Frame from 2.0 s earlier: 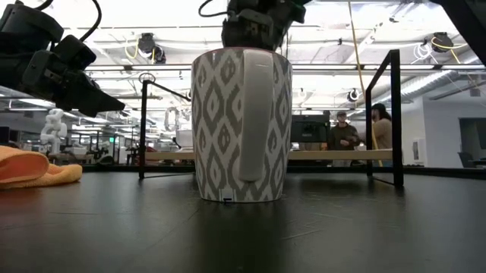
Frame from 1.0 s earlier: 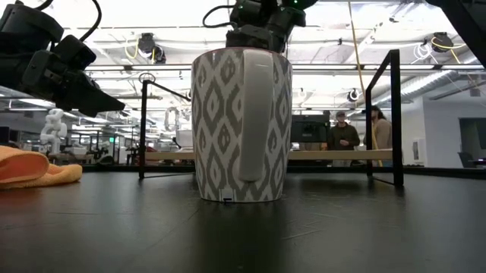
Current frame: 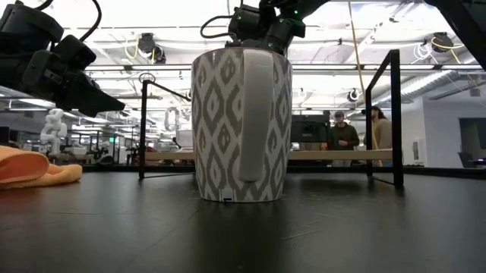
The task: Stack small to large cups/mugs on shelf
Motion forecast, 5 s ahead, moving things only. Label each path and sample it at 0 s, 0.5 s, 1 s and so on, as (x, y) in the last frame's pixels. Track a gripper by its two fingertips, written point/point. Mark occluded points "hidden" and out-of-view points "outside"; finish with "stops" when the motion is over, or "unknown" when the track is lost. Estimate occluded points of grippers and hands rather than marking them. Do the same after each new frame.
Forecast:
right gripper: (236, 112)/(241, 111) (236, 113)/(241, 111) (239, 113)/(243, 111) (243, 112)/(248, 110) (246, 110)/(250, 109) (248, 107)/(253, 106) (265, 104)/(270, 102) (272, 106)/(277, 104) (275, 109)/(280, 107) stops

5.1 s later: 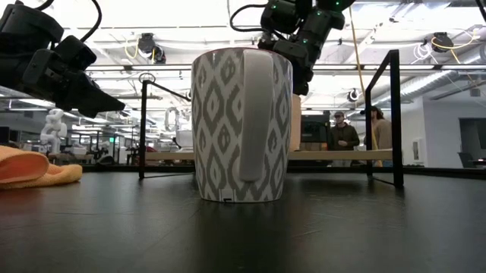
right gripper: (276, 111)/(281, 110) (276, 112)/(280, 111) (275, 113)/(279, 111) (275, 111)/(279, 109) (273, 108)/(279, 107) (270, 100)/(281, 102) (266, 97)/(284, 101) (265, 96)/(285, 101) (264, 96)/(282, 100) stops

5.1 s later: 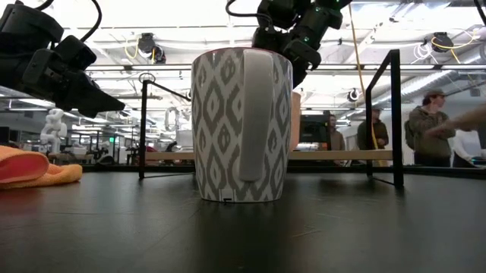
right gripper: (264, 97)/(279, 102) (264, 95)/(278, 99) (264, 94)/(275, 97) (269, 84)/(277, 87) (276, 59)/(281, 61) (287, 39)/(291, 41) (325, 18)/(330, 20) (368, 20)/(372, 23) (388, 28)/(390, 31) (394, 33)/(397, 35) (401, 41)/(404, 43)

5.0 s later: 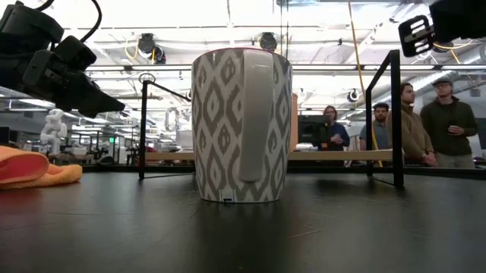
left gripper: (125, 105)/(121, 108) (125, 105)/(121, 108) (125, 105)/(121, 108) (124, 105)/(121, 108) (124, 104)/(121, 107) (118, 94)/(115, 102) (107, 77)/(106, 93) (103, 58)/(101, 84) (108, 25)/(105, 63) (121, 5)/(116, 47) (140, 6)/(129, 43)
right gripper: (401, 40)/(403, 42) (405, 53)/(408, 56) (409, 66)/(411, 68) (412, 70)/(414, 72) (411, 69)/(413, 72) (411, 68)/(413, 70) stops

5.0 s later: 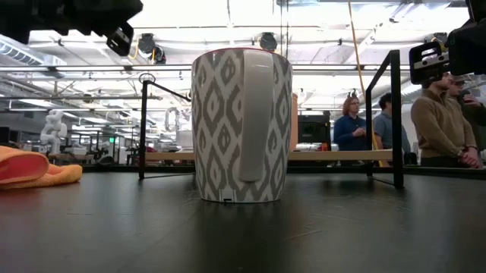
left gripper: (141, 6)/(130, 43) (153, 4)/(145, 33) (164, 1)/(161, 23) (189, 0)/(183, 13) (213, 0)/(204, 4) (221, 0)/(213, 7) (226, 0)/(212, 11) (240, 20)/(222, 28) (240, 38)/(233, 32) (237, 54)/(244, 32) (241, 48)/(251, 28)
right gripper: (411, 65)/(413, 67) (411, 65)/(413, 67) (411, 65)/(413, 67) (409, 67)/(411, 69) (408, 69)/(410, 71) (408, 69)/(410, 71) (408, 70)/(410, 72) (408, 73)/(410, 75) stops

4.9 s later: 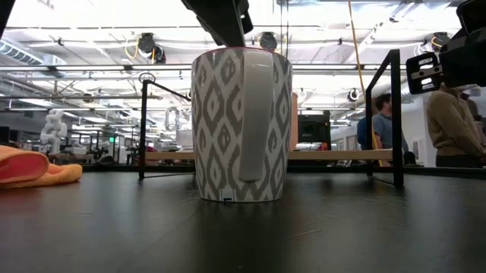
gray and white patterned mug: (241, 124) (241, 124) (241, 124) (241, 124) (241, 124) (239, 125) (228, 125) (225, 118) (229, 82) (232, 63) (240, 58)
left gripper: (240, 52)/(249, 30) (249, 47)/(255, 21) (257, 56)/(258, 20) (249, 76)/(254, 42) (235, 89)/(245, 59) (236, 105)/(244, 83) (230, 108)/(238, 98) (228, 99)/(234, 95) (230, 62)/(236, 59) (232, 44)/(238, 41) (238, 39)/(244, 36)

